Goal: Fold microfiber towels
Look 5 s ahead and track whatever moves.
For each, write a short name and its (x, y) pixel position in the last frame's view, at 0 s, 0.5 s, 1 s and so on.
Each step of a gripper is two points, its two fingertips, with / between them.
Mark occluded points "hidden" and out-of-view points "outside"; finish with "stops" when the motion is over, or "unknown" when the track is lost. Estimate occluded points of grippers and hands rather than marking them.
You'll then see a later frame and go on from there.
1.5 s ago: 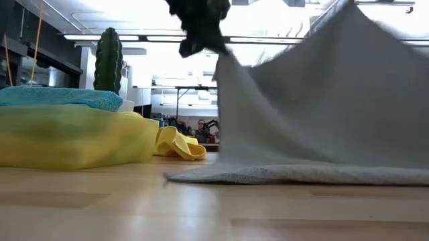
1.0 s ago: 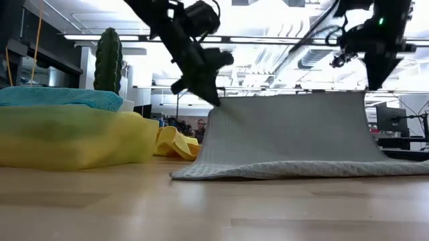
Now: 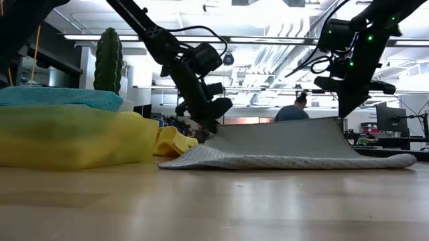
gray microfiber towel: (285, 149) (284, 154) (283, 159) (283, 159) (283, 159) (305, 153) (315, 154) (315, 154) (317, 155) (320, 156) (321, 158)
robot's left gripper: (215, 132)/(215, 132) (208, 128)/(212, 129) (230, 92)/(234, 86) (258, 116)/(263, 111) (252, 159)/(258, 155) stops
robot's right gripper: (342, 117)/(342, 117) (328, 108)/(338, 110) (355, 90)/(361, 100) (397, 137)/(403, 148) (381, 146)/(388, 160) (420, 73)/(422, 102) (428, 53)/outside outside outside outside outside

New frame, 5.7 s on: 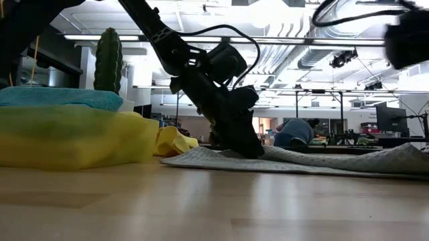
robot's left gripper: (254, 161)/(260, 157) (255, 161)/(261, 157) (257, 161)/(263, 154) (258, 160)/(263, 152) (263, 111)/(268, 101) (259, 45)/(263, 36) (252, 56)/(257, 47) (205, 113)/(196, 109) (201, 136)/(179, 141) (198, 160)/(178, 167) (187, 166)/(186, 166)
robot's right gripper: outside (375, 140)/(376, 141) (378, 161)/(378, 161) (378, 155)/(378, 155) (351, 143)/(351, 143) (362, 157)/(362, 157) (329, 135)/(330, 135) (308, 100)/(308, 100) (315, 109)/(315, 109) (315, 109)/(315, 109) (327, 71)/(327, 71)

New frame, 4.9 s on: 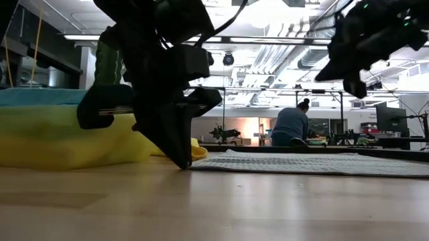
gray microfiber towel: (318, 164) (318, 164) (318, 164) (318, 164) (318, 164) (318, 164) (315, 163) (312, 162) (308, 157) stops
robot's left gripper: (188, 165)/(186, 166) (184, 166)/(184, 166) (182, 166)/(182, 166) (178, 167)/(178, 167) (177, 167)/(177, 167) (177, 167)/(177, 167) (177, 168)/(177, 168) (168, 168)/(168, 168) (177, 105)/(177, 105) (177, 103)/(177, 103) (173, 102)/(173, 102)
robot's right gripper: (315, 81)/(315, 81) outside outside outside outside outside outside outside outside outside outside

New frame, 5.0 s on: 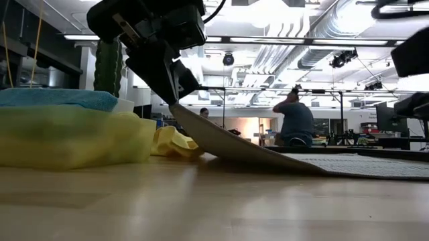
gray microfiber towel: (310, 159) (310, 159) (308, 153) (317, 123) (315, 133) (314, 142) (314, 149) (314, 148) (314, 150) (316, 159) (316, 159)
robot's left gripper: (173, 102)/(173, 102) (173, 102)/(173, 102) (174, 102)/(174, 102) (181, 47)/(181, 47) (213, 86)/(213, 86) (220, 118)/(220, 118) (216, 125)/(216, 125) (217, 124)/(217, 124) (219, 121)/(220, 121) (220, 115)/(223, 114) (222, 118)/(218, 115)
robot's right gripper: outside outside outside outside (395, 88)/(395, 88) (389, 122)/(389, 122) (376, 126)/(376, 126) (373, 126)/(373, 126) (370, 124)/(370, 124) (361, 112)/(369, 113) (368, 101)/(373, 107)

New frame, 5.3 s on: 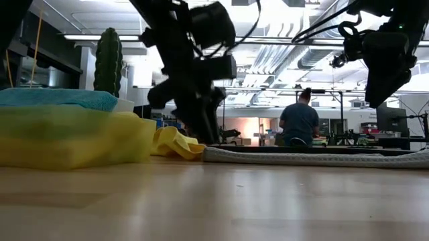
robot's left gripper: (217, 140)/(212, 142) (205, 162)/(198, 164) (205, 163)/(199, 165) (205, 163)/(199, 165) (205, 163)/(199, 165) (206, 159)/(200, 162) (196, 154)/(190, 156) (208, 145)/(203, 147) (206, 162)/(200, 165) stops
robot's right gripper: (368, 102)/(373, 107) (397, 94)/(387, 105) outside/(412, 124) outside/(410, 146) outside outside/(417, 159) outside/(413, 151) outside/(412, 151) (428, 153)/(412, 151) outside/(413, 146) outside

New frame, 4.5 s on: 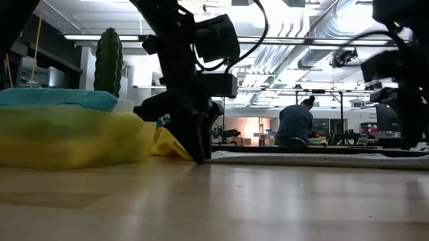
gray microfiber towel: (316, 160) (316, 160) (315, 160) (315, 160) (316, 160) (310, 149) (311, 140) (308, 147) (310, 155) stops
robot's left gripper: (206, 163)/(200, 166) (206, 164)/(200, 166) (207, 146)/(202, 148) (206, 152)/(201, 155) (206, 160)/(203, 162) (181, 141)/(181, 141) (205, 121)/(205, 121) (205, 132)/(205, 132) (210, 131)/(211, 131) (238, 78)/(237, 65) (265, 45)/(262, 30)
robot's right gripper: outside/(413, 146) outside outside outside outside outside (411, 116)/(411, 116) (388, 129)/(388, 129) (374, 124)/(380, 123) (394, 128)/(427, 134) (383, 161)/(419, 168)

